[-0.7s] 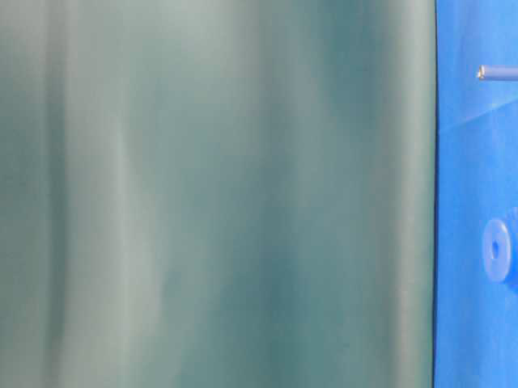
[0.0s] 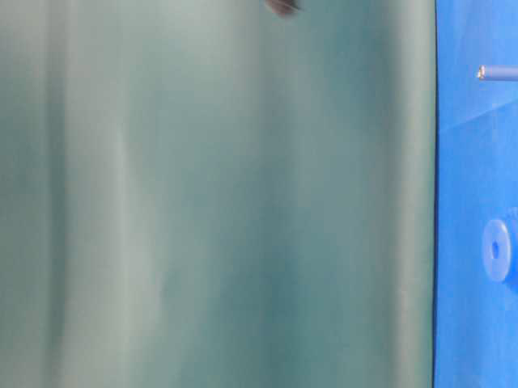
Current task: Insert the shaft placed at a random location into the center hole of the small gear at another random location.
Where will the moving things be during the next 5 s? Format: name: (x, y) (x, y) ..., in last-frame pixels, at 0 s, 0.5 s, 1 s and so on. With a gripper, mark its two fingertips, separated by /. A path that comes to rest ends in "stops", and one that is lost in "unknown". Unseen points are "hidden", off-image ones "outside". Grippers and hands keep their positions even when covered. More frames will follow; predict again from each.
light blue shaft with metal tip: (509, 74) (509, 74) (511, 74) (513, 73) (473, 75) (445, 98) (435, 191) (442, 239) (459, 247) (446, 253) (444, 258)
black robot gripper: (291, 14)/(279, 10) (428, 55)/(400, 51) (498, 80)/(473, 78) (488, 83)/(479, 83) (445, 85)/(439, 85) (418, 108)/(412, 107) (409, 202)/(404, 200) (416, 252)/(411, 249) (434, 261)/(429, 260) (421, 267)/(416, 265) (417, 271)/(412, 268)

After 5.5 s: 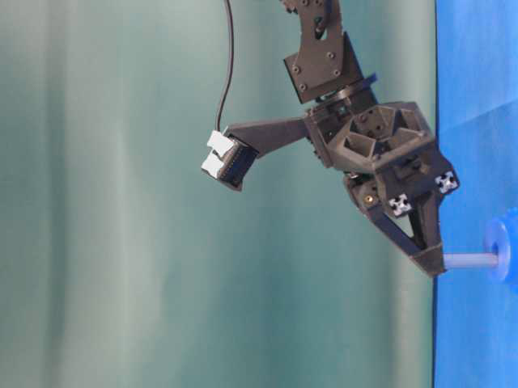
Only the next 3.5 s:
light blue shaft with metal tip: (465, 260) (426, 263) (433, 255) (486, 251) (502, 248) (514, 245) stops
black robot gripper: (439, 274)/(434, 272) (399, 274)/(395, 272) (406, 267)/(401, 264) (461, 264)/(455, 261) (478, 261)/(473, 259) (492, 258)/(487, 256) (487, 271)/(461, 246) (419, 273)/(403, 253)

